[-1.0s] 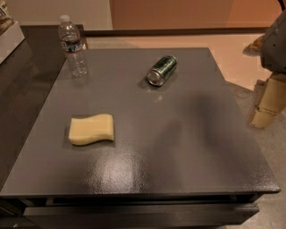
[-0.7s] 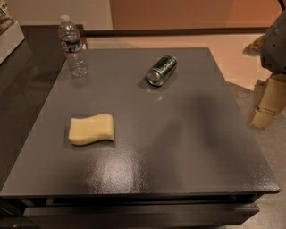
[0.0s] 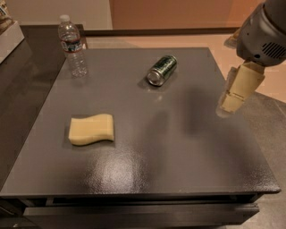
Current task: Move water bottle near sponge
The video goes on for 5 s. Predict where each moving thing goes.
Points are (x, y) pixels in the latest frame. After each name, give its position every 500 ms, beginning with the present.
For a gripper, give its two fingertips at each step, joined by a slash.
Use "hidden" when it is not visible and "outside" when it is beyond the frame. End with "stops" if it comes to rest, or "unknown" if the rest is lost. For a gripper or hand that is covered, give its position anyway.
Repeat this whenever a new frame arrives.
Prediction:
robot gripper with beige fingers: (223, 114)/(227, 44) (197, 98)/(210, 37) (173, 85)/(193, 31) (149, 73)/(174, 26) (124, 64)/(151, 22) (103, 58)/(129, 20) (86, 55)/(111, 20) (74, 53)/(99, 19) (61, 51)/(88, 19) (55, 48)/(81, 18) (52, 47)/(76, 17)

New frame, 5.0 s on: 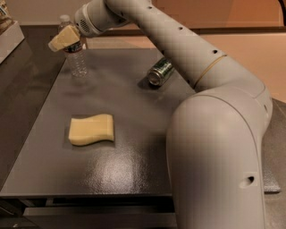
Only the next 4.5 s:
clear plastic water bottle: (74, 48) (76, 48) (81, 47) (90, 52) (99, 59) (100, 65) (100, 71) (100, 78) (97, 84) (96, 85)
robot gripper with beige fingers: (52, 47)/(76, 17) (58, 43)/(71, 26) (65, 40)/(75, 27) (74, 45)/(84, 31) (83, 52)/(92, 36) (84, 60)/(92, 42) (84, 67)/(93, 47) (83, 74)/(92, 52) (80, 80)/(89, 57) (79, 82)/(87, 53)

